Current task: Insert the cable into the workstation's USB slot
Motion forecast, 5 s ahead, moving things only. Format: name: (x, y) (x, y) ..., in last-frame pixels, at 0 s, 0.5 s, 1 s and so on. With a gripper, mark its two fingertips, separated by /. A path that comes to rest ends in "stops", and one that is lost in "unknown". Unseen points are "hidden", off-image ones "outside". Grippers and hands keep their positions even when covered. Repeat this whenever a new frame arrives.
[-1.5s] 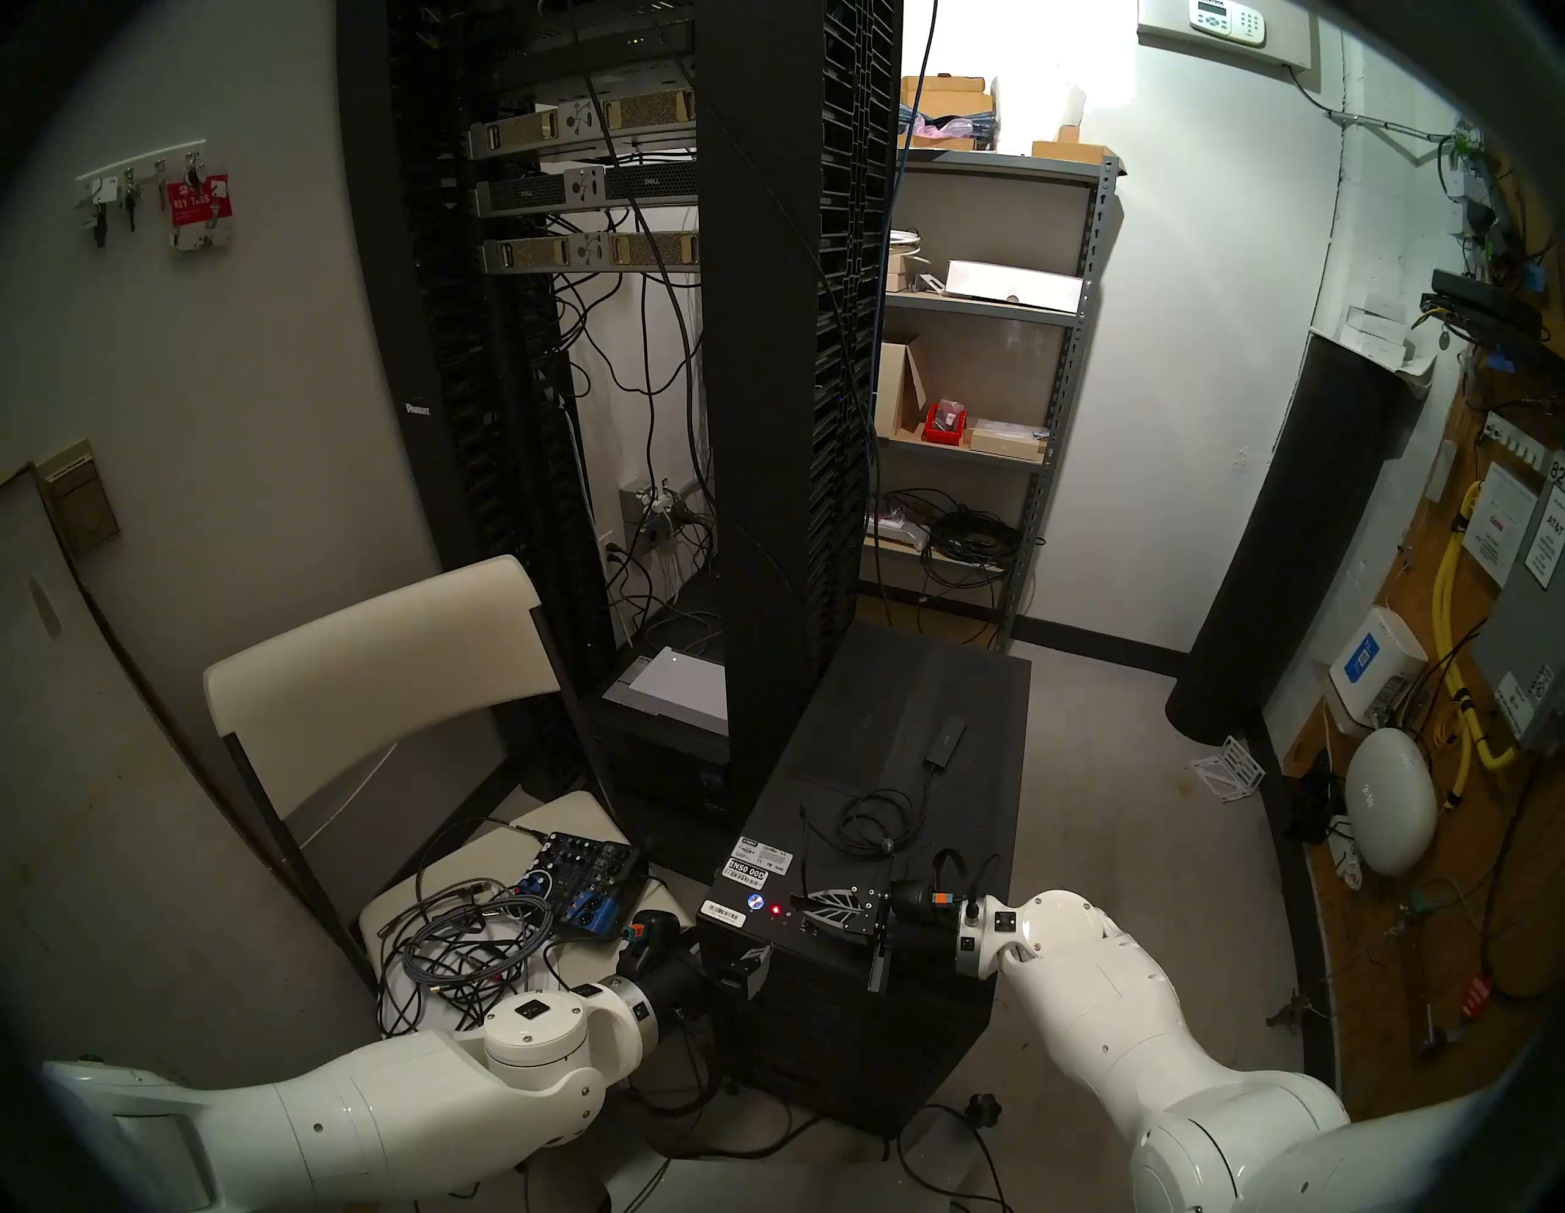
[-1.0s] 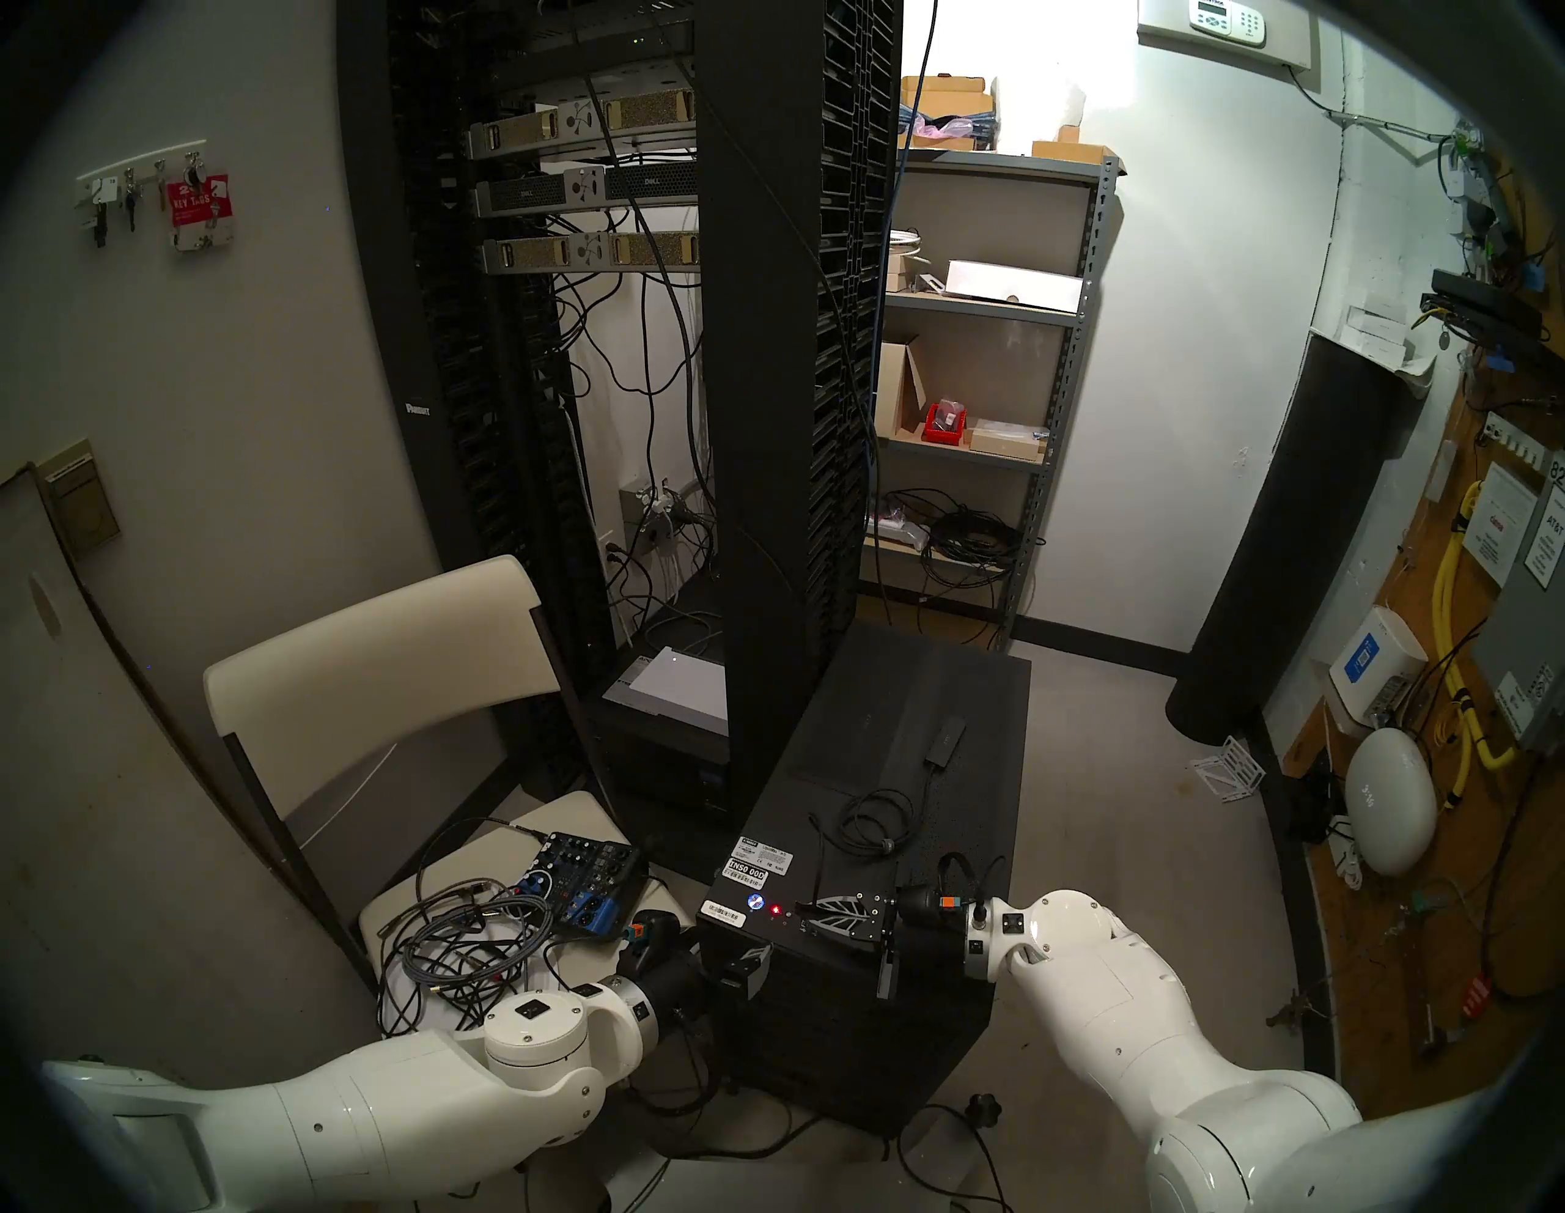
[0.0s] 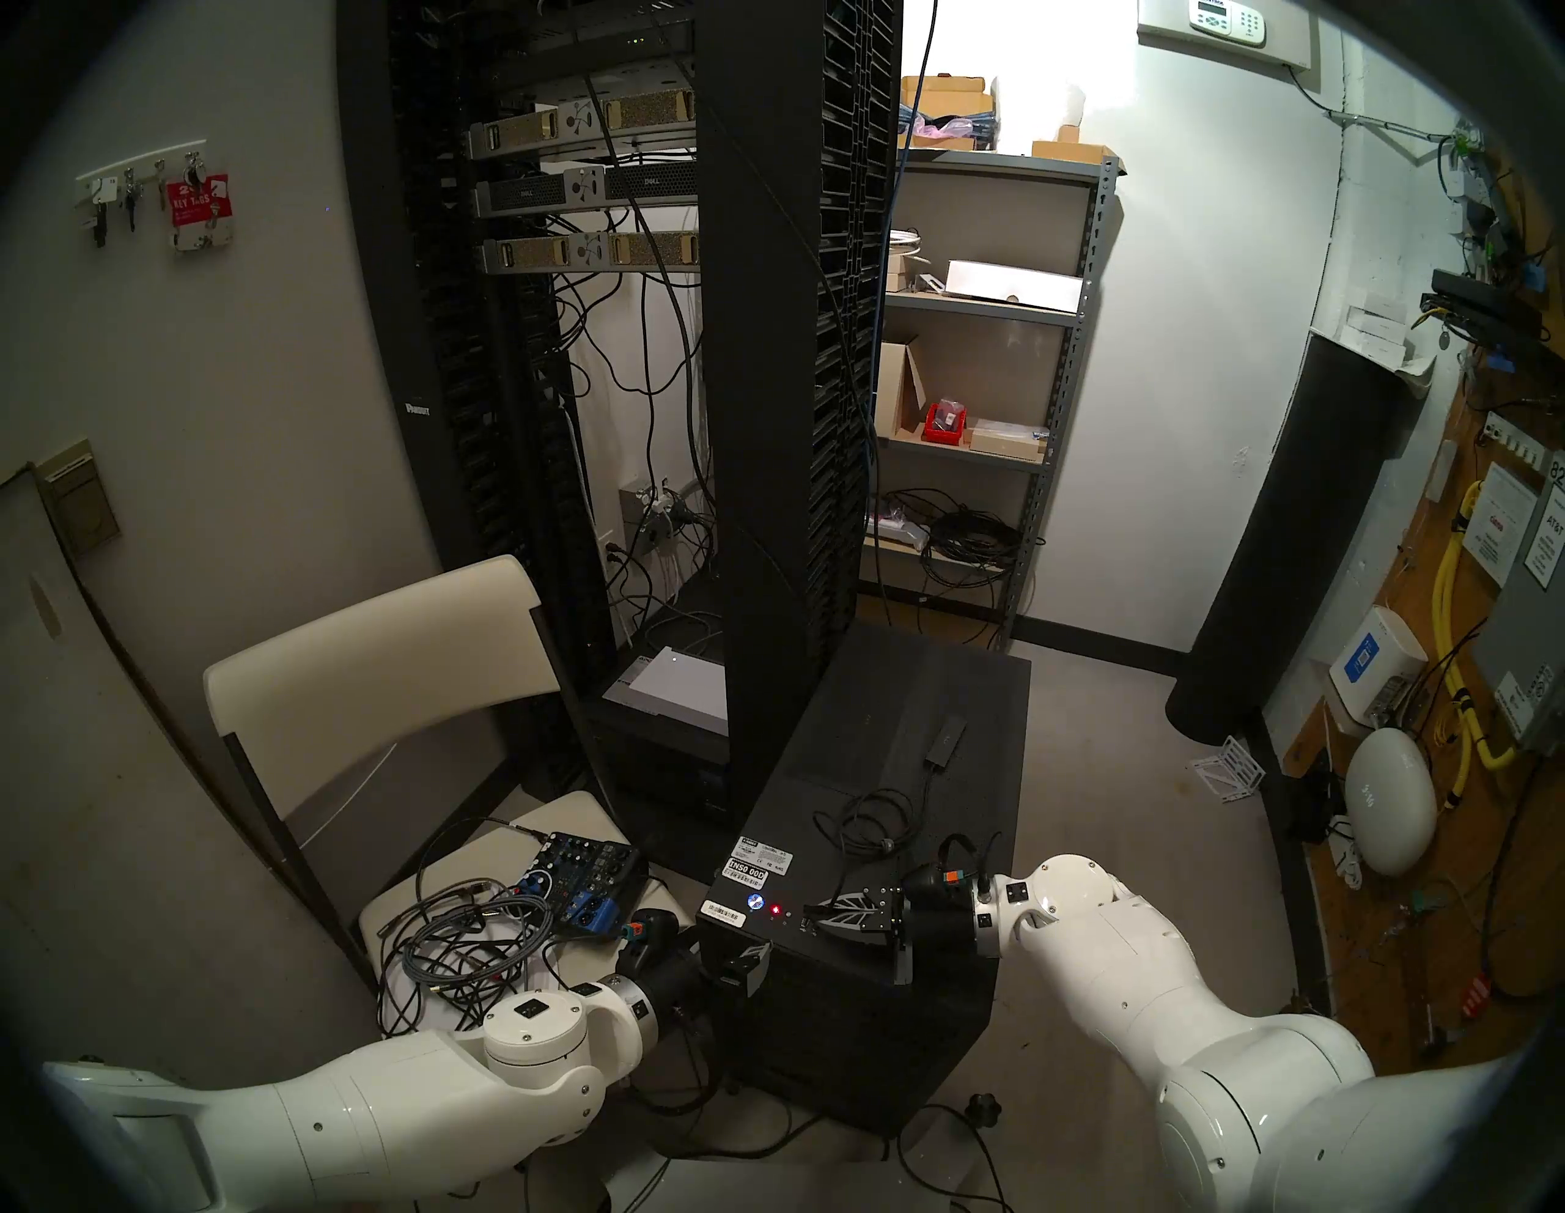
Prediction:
robot's left gripper: (711, 921)/(766, 936) (711, 921)/(766, 935) (712, 918)/(767, 932) (712, 914)/(769, 929) (713, 913)/(771, 928) (714, 911)/(772, 927) (730, 870)/(789, 886) (736, 862)/(795, 879) stops
robot's right gripper: (812, 912)/(812, 915) (807, 912)/(806, 915) (806, 913)/(805, 916) (807, 914)/(806, 916) (811, 916)/(810, 919) (810, 916)/(810, 918) (812, 912)/(811, 922) (812, 913)/(811, 930) (814, 917)/(812, 948) (831, 905)/(826, 951) (861, 890)/(854, 939)

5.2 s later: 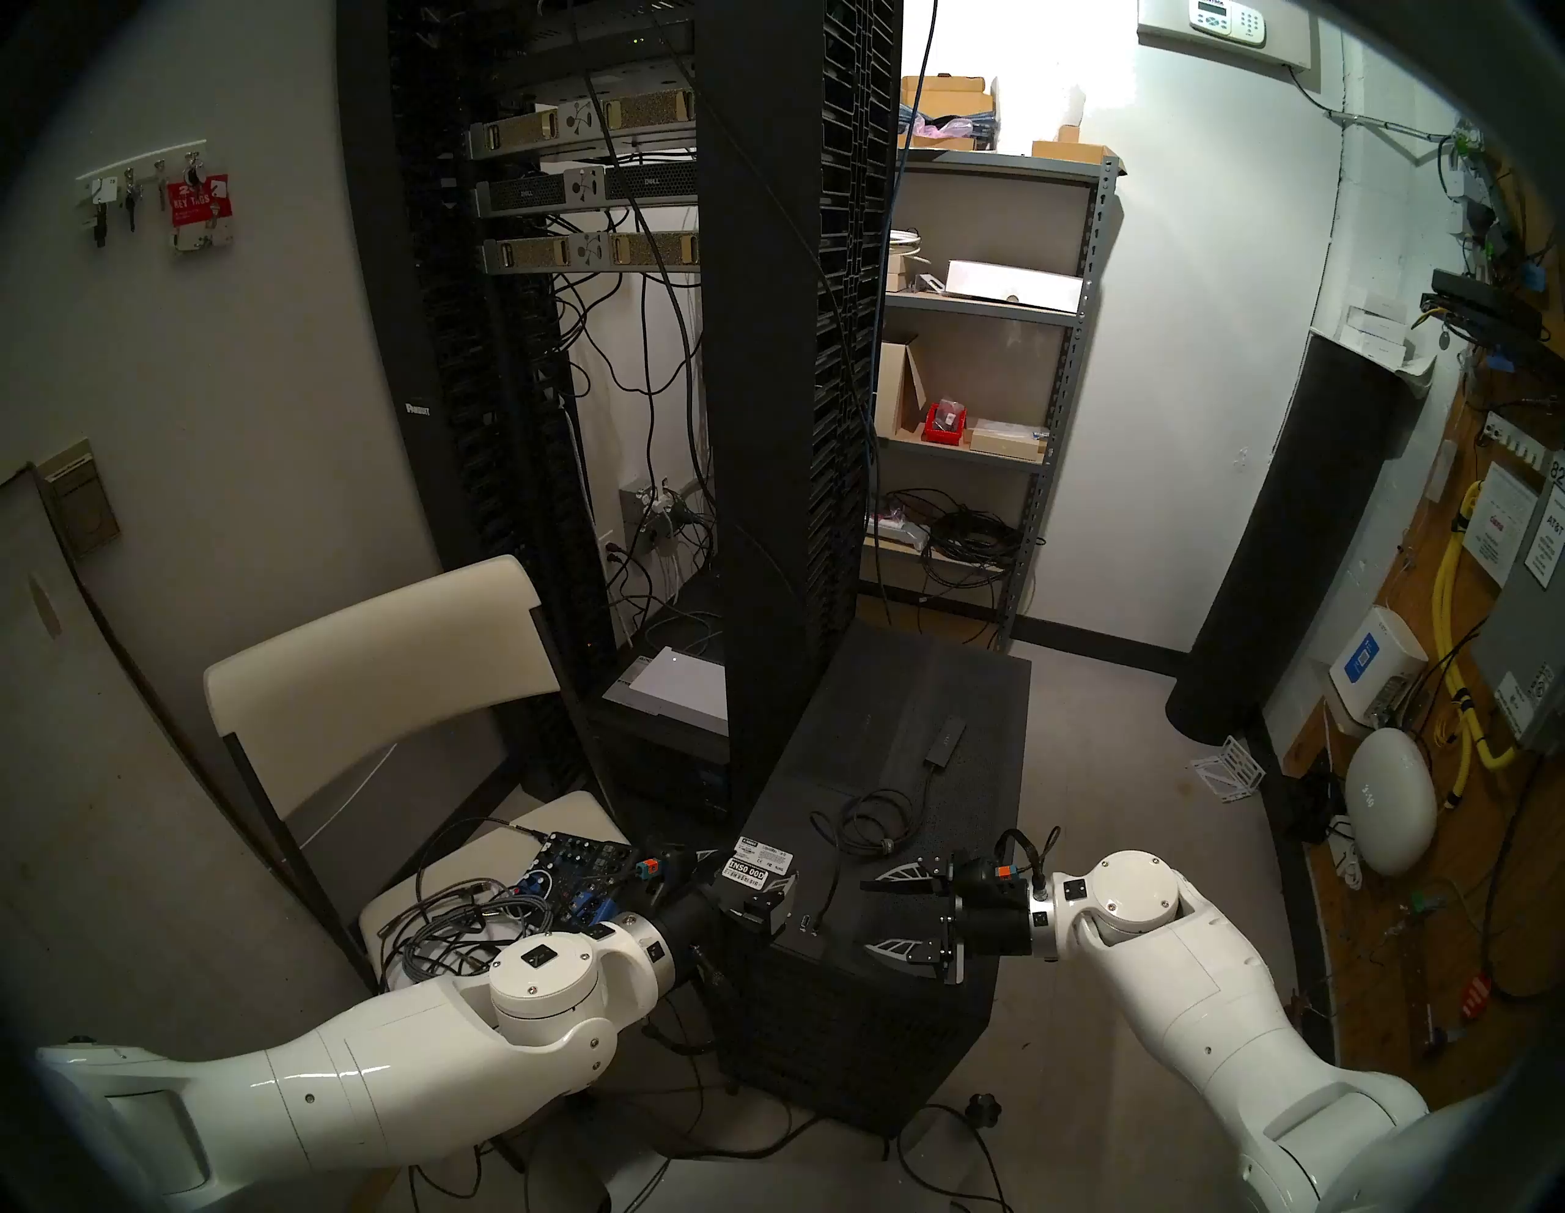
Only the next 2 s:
robot's right gripper: (866, 884)/(858, 935) (889, 851)/(877, 908) (919, 840)/(900, 904) (941, 831)/(920, 894) (943, 824)/(920, 887)

